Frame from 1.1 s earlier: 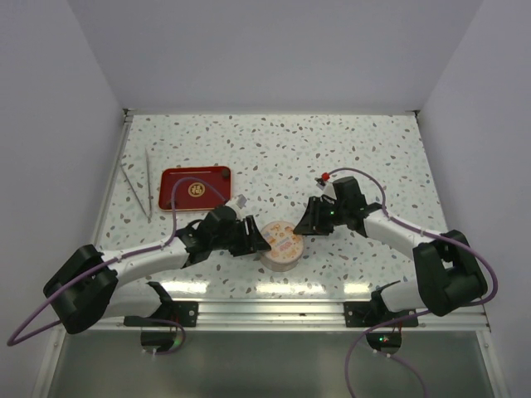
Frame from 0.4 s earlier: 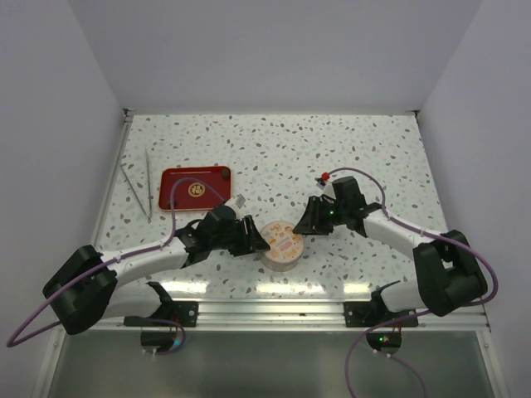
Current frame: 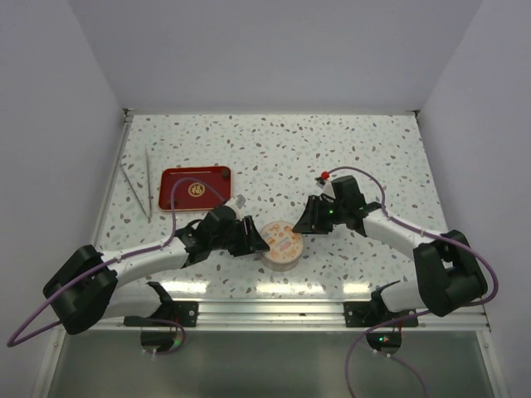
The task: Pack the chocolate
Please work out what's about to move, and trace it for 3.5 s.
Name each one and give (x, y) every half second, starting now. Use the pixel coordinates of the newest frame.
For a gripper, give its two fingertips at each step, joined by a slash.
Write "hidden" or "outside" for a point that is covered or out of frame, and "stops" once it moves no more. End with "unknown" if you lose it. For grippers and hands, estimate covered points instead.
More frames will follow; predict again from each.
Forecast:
round pink patterned tin: (281, 245) (281, 245) (282, 245) (284, 245) (286, 238) (286, 232) stops
robot's left gripper: (259, 250)/(269, 247) (259, 250)/(267, 248) (260, 250)/(267, 248) (262, 250)/(269, 248) (266, 243)/(274, 241) (263, 235)/(273, 233) (246, 212)/(271, 213) (168, 197)/(193, 186)
robot's right gripper: (293, 230)/(299, 232) (293, 230)/(299, 232) (293, 230)/(299, 231) (294, 229)/(301, 230) (294, 219)/(301, 219) (294, 214)/(302, 215) (289, 215)/(308, 215) (325, 190)/(347, 194)

